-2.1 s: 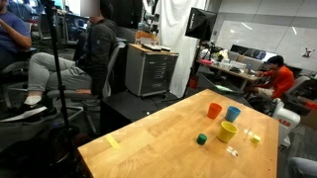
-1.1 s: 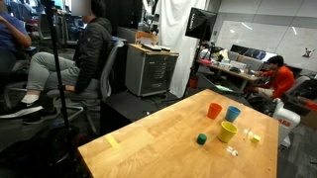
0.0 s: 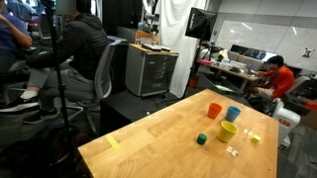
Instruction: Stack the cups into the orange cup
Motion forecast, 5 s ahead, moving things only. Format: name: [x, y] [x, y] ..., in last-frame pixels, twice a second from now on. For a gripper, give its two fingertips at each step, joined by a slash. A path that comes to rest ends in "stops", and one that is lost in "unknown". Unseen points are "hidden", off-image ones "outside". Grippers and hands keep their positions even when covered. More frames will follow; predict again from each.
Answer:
gripper: outside [298, 72]/[296, 77] [279, 72]/[272, 73] [266, 82]/[258, 83] [258, 90]/[248, 89] [255, 96]/[243, 94] [255, 104]/[242, 100] [249, 111]/[237, 107] [244, 119]/[231, 115] [244, 123]/[231, 120] [245, 127]/[232, 124]

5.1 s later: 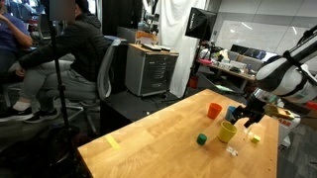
yellow cup: [227, 132] [227, 132] [227, 132] [227, 132] [225, 132] [226, 128] [230, 115] [239, 100] [244, 87] [244, 83] [239, 83]
gripper: [245, 127]/[232, 124] [244, 128]/[231, 126] [240, 132]/[228, 130] [233, 133]/[227, 132] [230, 133]/[229, 133] [230, 130]/[229, 130] [234, 116]/[234, 116] [245, 101]/[245, 101] [249, 87]/[249, 87] [250, 83]/[249, 83] [245, 85]/[245, 85]

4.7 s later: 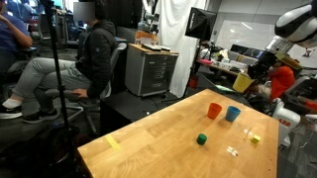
yellow cup: [243, 83] [236, 83] [230, 87] [226, 92] [223, 94] [220, 96] [217, 99] [217, 101] [218, 104] [219, 107] [219, 107]
gripper: [248, 84]/[247, 84] [242, 85]/[242, 84] [233, 88]/[233, 88] [231, 93]/[231, 93] [228, 95]/[228, 95] [223, 97]/[223, 97] [222, 101]/[222, 100] [222, 102]/[222, 102] [223, 105]/[222, 105] [224, 108]/[223, 108] [224, 109]/[223, 109]

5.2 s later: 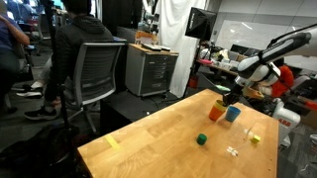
gripper: [224, 109]/[224, 109] [225, 108]/[223, 108] [229, 105]/[221, 103] [233, 102]/[224, 100] [253, 93]/[243, 91] [281, 92]/[270, 87] [292, 93]/[281, 87] [284, 95]/[273, 89] [272, 94]/[262, 89] [264, 95]/[254, 90] [264, 95]/[254, 90]

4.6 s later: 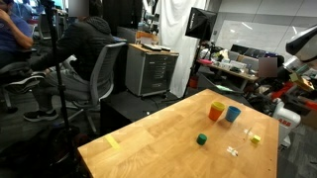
blue cup: [232, 114] [232, 114] [232, 114] [232, 114] [232, 114] [232, 114] [232, 114] [232, 114] [231, 113] [229, 112] [230, 105]
gripper: [264, 95]/[254, 90] [264, 95]/[254, 90] [265, 95]/[254, 90] [265, 96]/[253, 92] [257, 100]/[246, 96] [251, 106]/[240, 102] [249, 110]/[238, 106] [247, 114]/[236, 110] [238, 113]/[232, 111] [235, 112]/[234, 111] [236, 108]/[235, 108]

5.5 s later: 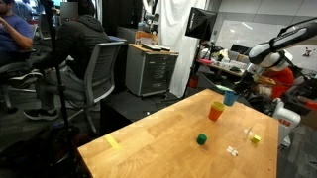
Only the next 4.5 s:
yellow cup: [217, 109] [217, 109] [218, 109] [218, 110] [218, 110] [220, 110] [221, 110] stops
blue cup: [230, 98] [226, 96] [223, 98] [222, 99] [222, 98] [226, 102] [225, 105] [223, 108] stops
orange cup: [215, 112] [216, 112] [216, 112] [216, 113] [216, 113] [218, 113] [220, 114] stops
gripper: [235, 98]/[235, 98] [232, 95]/[231, 95] [224, 101]/[223, 101] [226, 98]/[225, 98] [227, 97]/[227, 97] [229, 100]/[229, 100] [234, 102]/[233, 102] [229, 106]/[228, 106] [230, 106]/[227, 106] [233, 105]/[225, 105]

